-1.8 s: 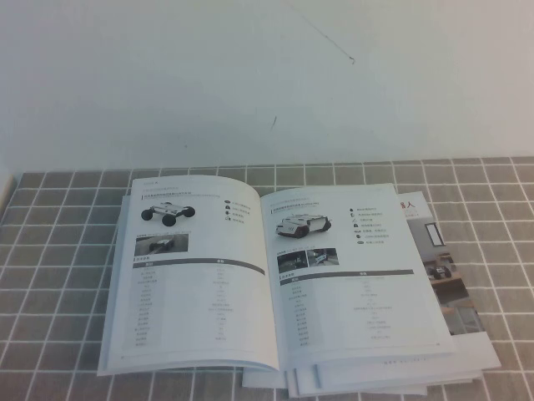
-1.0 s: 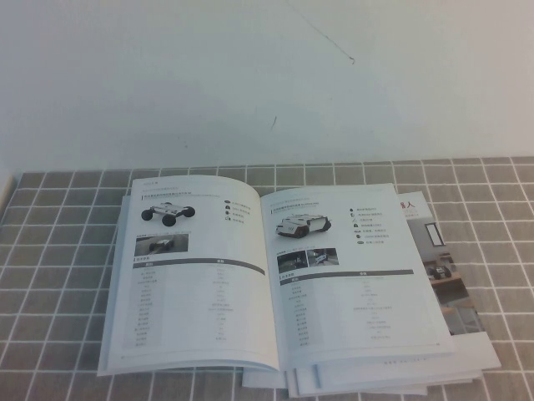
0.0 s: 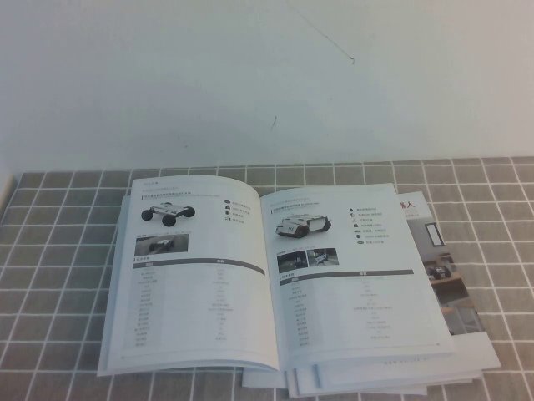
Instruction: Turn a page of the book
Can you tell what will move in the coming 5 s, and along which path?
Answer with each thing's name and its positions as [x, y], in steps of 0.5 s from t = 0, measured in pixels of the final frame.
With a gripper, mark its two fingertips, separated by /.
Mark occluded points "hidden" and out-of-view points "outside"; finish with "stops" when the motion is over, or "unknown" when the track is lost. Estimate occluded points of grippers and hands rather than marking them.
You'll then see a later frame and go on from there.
printed book page: [354, 274] [354, 274] [354, 274] [354, 274] [354, 274] [354, 274] [354, 274] [353, 273] [352, 271] [351, 269] [351, 260]
robot's left gripper: outside outside outside outside outside outside [163, 254]/[163, 254] [246, 300]/[246, 300] [243, 314]/[243, 314] stops
robot's right gripper: outside outside outside outside outside outside outside [463, 284]/[463, 284] [414, 282]/[433, 276] [409, 295]/[431, 292] [401, 294]/[423, 294]

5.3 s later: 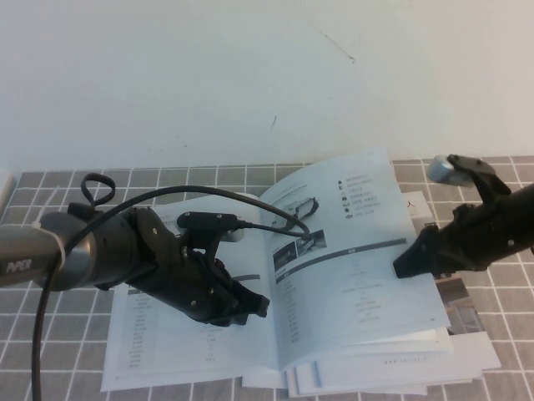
printed book page: [350, 254] [350, 263] [351, 270] [350, 268] [347, 260] [345, 251] [341, 244] [327, 238] [310, 232] [301, 233] [290, 239]
robot's left gripper: [242, 314]/[242, 314] [242, 314]/[242, 314] [242, 315]/[242, 315] [242, 315]/[242, 315] [242, 316]/[242, 316] [242, 316]/[242, 316] [242, 316]/[242, 316] [242, 316]/[242, 316] [242, 316]/[242, 316] [221, 292]/[221, 292] [205, 302]/[205, 302]
robot's right gripper: [398, 272]/[419, 271] [403, 258]/[423, 255] [410, 250]/[432, 247] [405, 292]/[427, 293] [391, 281]/[411, 285] [392, 264]/[412, 267] [385, 227]/[402, 231] [360, 201]/[375, 209] [313, 192]/[326, 199] [307, 194]/[319, 200] [278, 215]/[291, 219]

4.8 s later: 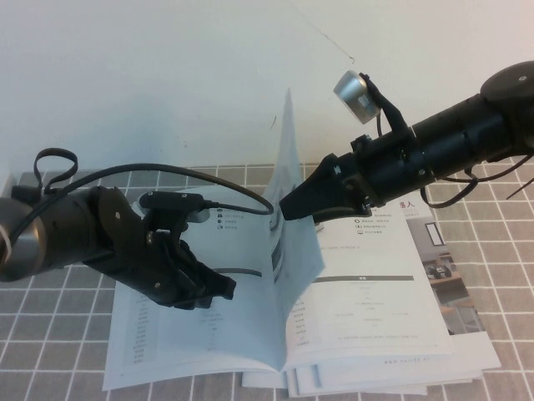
printed book page: [292, 236] [287, 243] [282, 239] [279, 236] [275, 235] [268, 233] [258, 232] [224, 227] [199, 271] [194, 282] [196, 277]
robot's left gripper: [206, 296]/[206, 296] [205, 304]/[205, 304] [204, 266]/[204, 266] [260, 311]/[260, 311] [347, 330]/[347, 330] [302, 285]/[302, 285] [276, 287]/[276, 287] [232, 283]/[232, 283] [198, 316]/[198, 316] [169, 345]/[169, 345] [175, 343]/[175, 343]
robot's right gripper: [287, 209]/[300, 214] [269, 208]/[282, 214] [268, 204]/[280, 211] [267, 201]/[279, 208] [266, 199]/[278, 206] [265, 199]/[276, 206] [269, 175]/[277, 177] [362, 270]/[362, 269] [360, 296]/[360, 296] [358, 292]/[358, 292] [356, 291]/[357, 291]

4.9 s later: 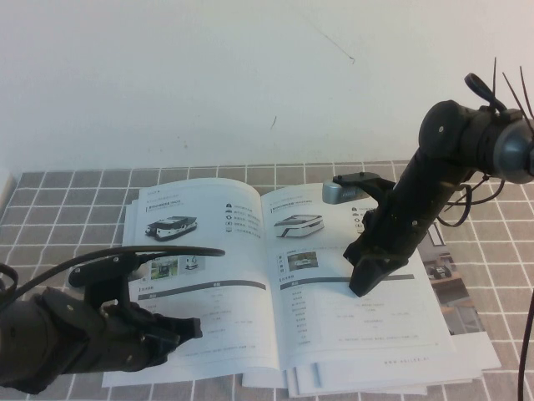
printed book page: [196, 281] [195, 264] [192, 284] [192, 284] [192, 281] stops
robot's left gripper: [173, 352]/[173, 352] [207, 271]/[207, 271] [231, 278]/[231, 278] [227, 276]/[227, 276] [208, 211]/[208, 211] outside outside outside outside outside outside
robot's right gripper: [357, 290]/[357, 290] [352, 292]/[352, 292] [350, 290]/[350, 290] [347, 286]/[348, 286] [398, 160]/[398, 160] outside outside outside outside stops

